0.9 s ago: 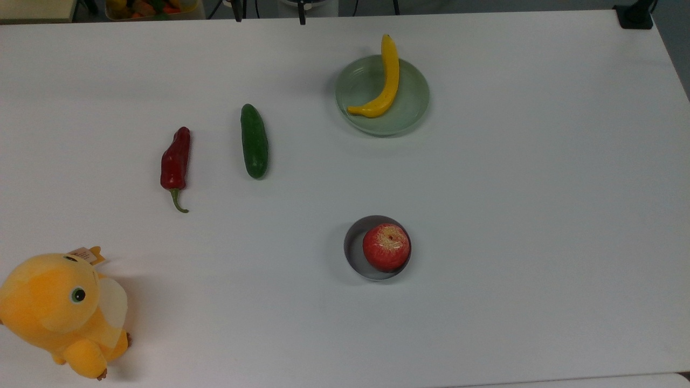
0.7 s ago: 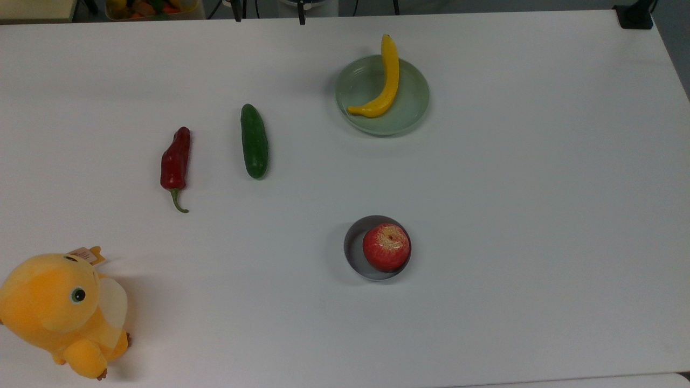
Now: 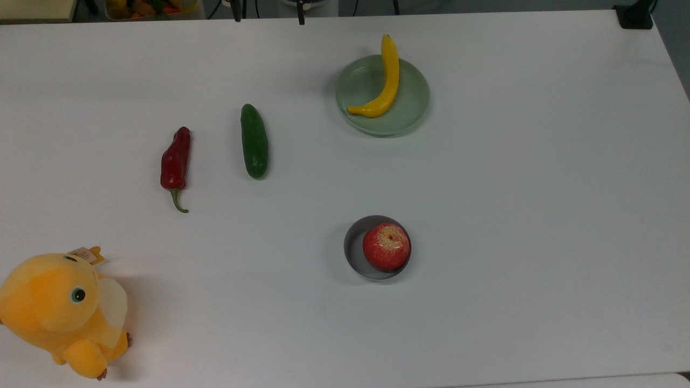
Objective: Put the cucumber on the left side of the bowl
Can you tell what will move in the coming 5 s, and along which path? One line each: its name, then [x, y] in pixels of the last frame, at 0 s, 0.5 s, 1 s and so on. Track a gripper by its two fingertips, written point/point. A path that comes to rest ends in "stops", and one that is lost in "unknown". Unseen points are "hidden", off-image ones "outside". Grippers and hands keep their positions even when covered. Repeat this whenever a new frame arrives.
green cucumber: [254, 141] [254, 141] [254, 141] [254, 141] [254, 141] [254, 141] [251, 141] [251, 141] [291, 148] [364, 151] [418, 178]
gripper: [241, 26]/[299, 29] [228, 28]/[286, 30] [222, 47]/[275, 43] [219, 81]/[267, 73] [222, 118]/[267, 112] [227, 130]/[270, 126] [240, 133]/[266, 130] [242, 133]/[264, 131] [275, 143]/[298, 141] [351, 151]/[377, 146] [402, 180]/[429, 173]

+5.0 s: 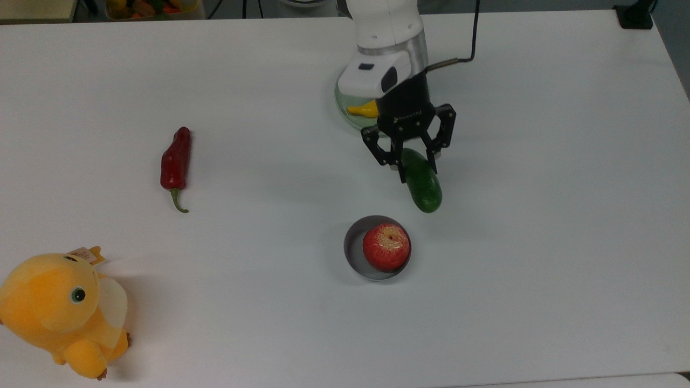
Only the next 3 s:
green cucumber: [419, 179] [435, 207] [430, 219] [422, 234] stops
gripper: [403, 181]/[430, 174] [422, 207]/[447, 200] [418, 219]/[442, 213] [407, 224]/[442, 215] [402, 224]/[452, 211] [357, 183]/[414, 172] [286, 83]/[346, 79]

